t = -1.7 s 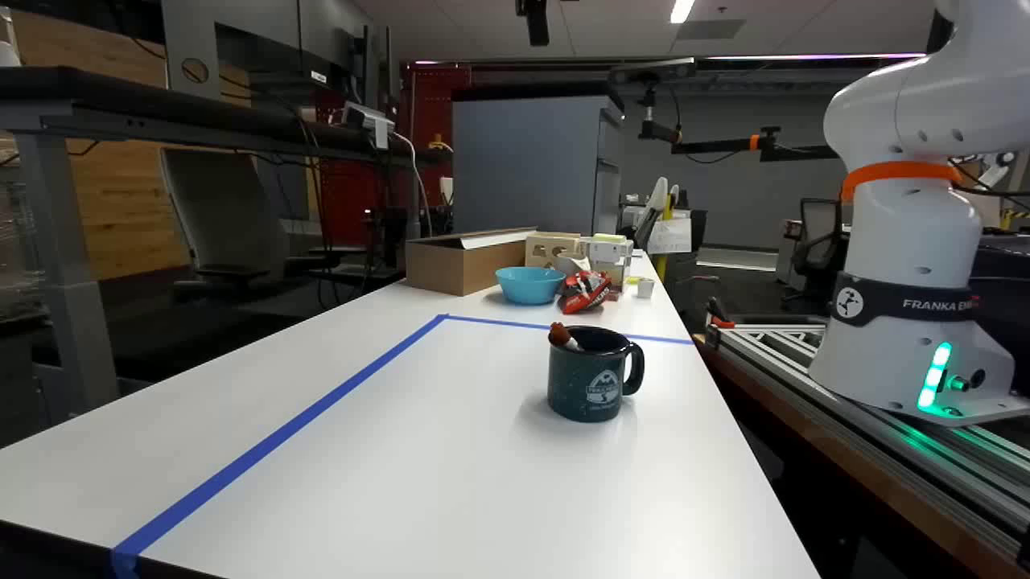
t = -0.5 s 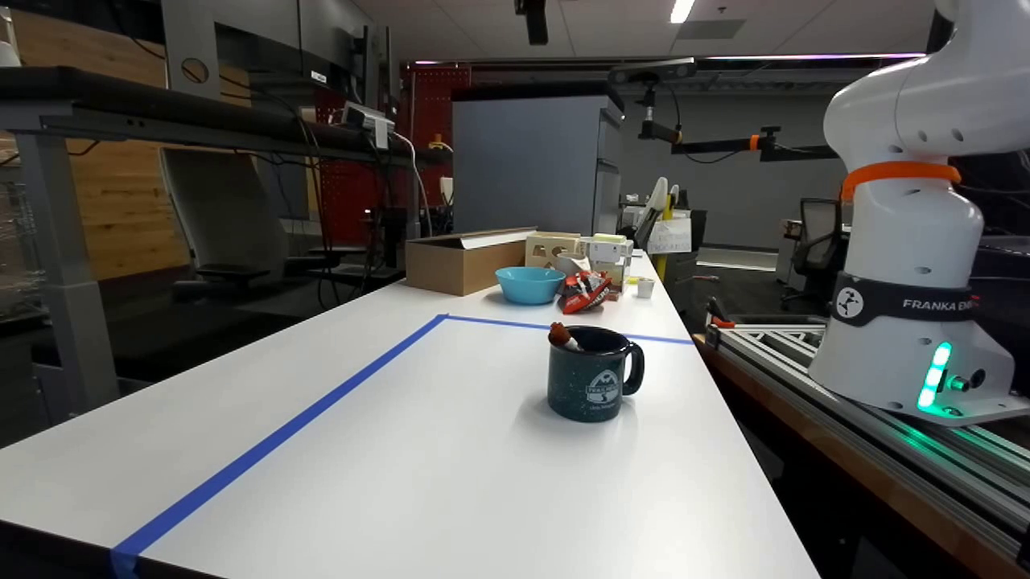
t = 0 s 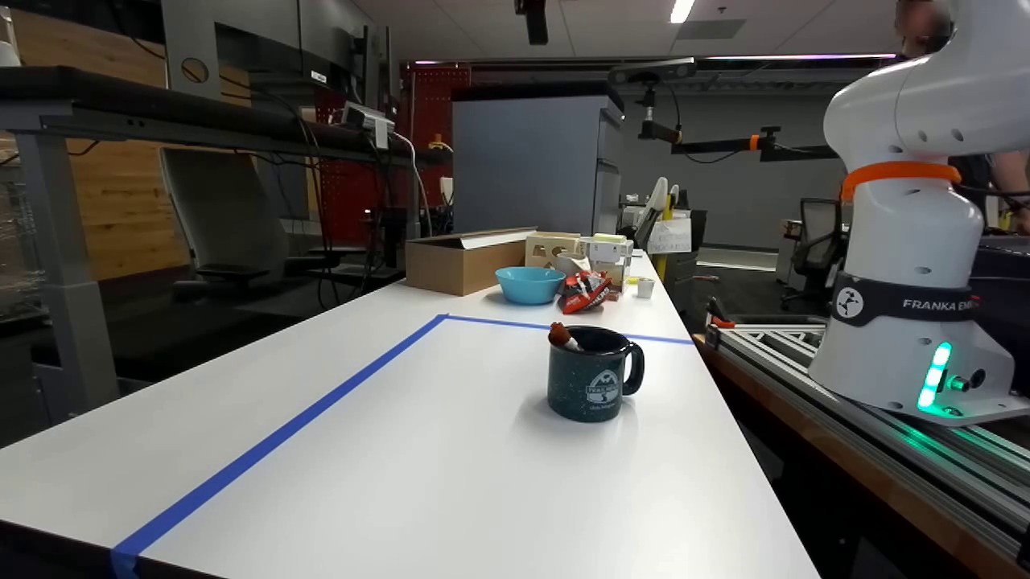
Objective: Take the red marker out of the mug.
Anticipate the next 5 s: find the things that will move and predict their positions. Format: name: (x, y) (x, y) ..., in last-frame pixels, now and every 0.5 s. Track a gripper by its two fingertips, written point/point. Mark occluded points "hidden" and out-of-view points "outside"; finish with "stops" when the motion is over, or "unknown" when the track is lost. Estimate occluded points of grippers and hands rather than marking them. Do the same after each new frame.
gripper: (540, 44)/(569, 3) (534, 61)/(558, 25) (541, 119)/(558, 97) (575, 161)/(592, 154) (597, 193)/(613, 195) (582, 226)/(597, 230) (563, 259)/(575, 269) (560, 286)/(572, 300) (565, 304)/(577, 321) (569, 316)/(577, 331) (570, 323)/(575, 333)

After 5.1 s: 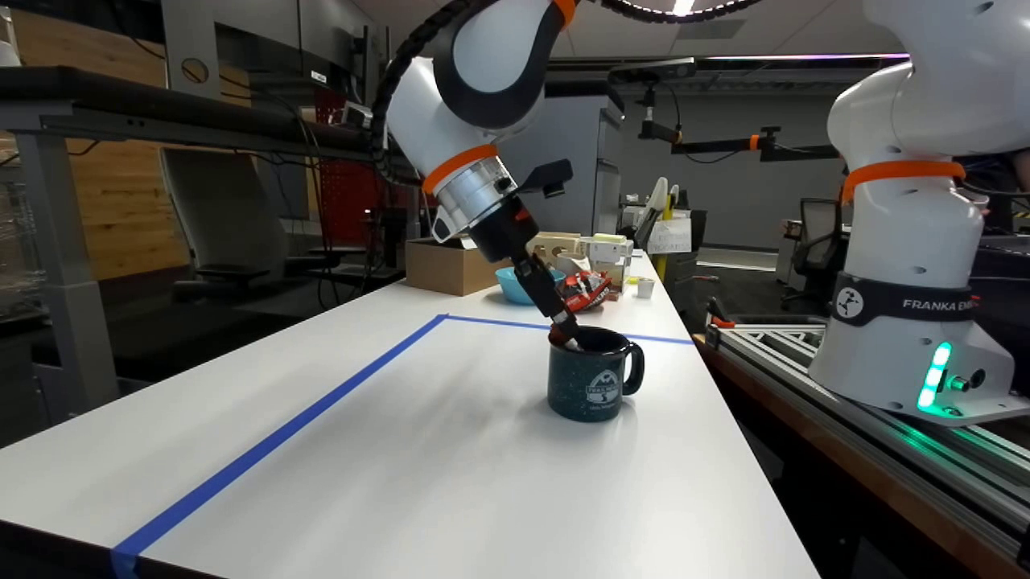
red marker: (581, 360) (581, 360) (582, 360) (582, 341) (581, 301) (572, 282) (560, 294) (548, 311) (536, 328) (527, 339) (527, 336)
gripper: (569, 323)/(574, 334) (570, 326)/(573, 335) (571, 329)/(573, 334) (570, 315)/(571, 318) (567, 269)/(568, 272) (564, 249)/(562, 251) (551, 266)/(549, 267) (534, 302)/(533, 304) (523, 321)/(523, 323) (510, 329)/(509, 333) (506, 314)/(499, 326)

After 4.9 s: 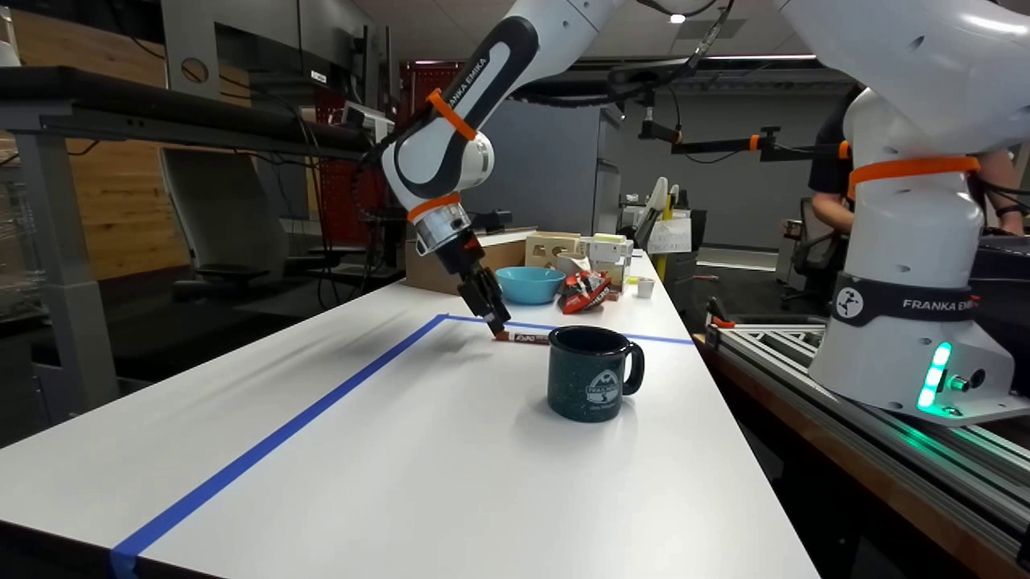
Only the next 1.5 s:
red marker: (526, 338) (529, 331) (532, 324) (534, 318)
gripper: (507, 320)/(502, 330) (501, 286)/(489, 300) (505, 234)/(485, 247) (510, 236)/(489, 249)

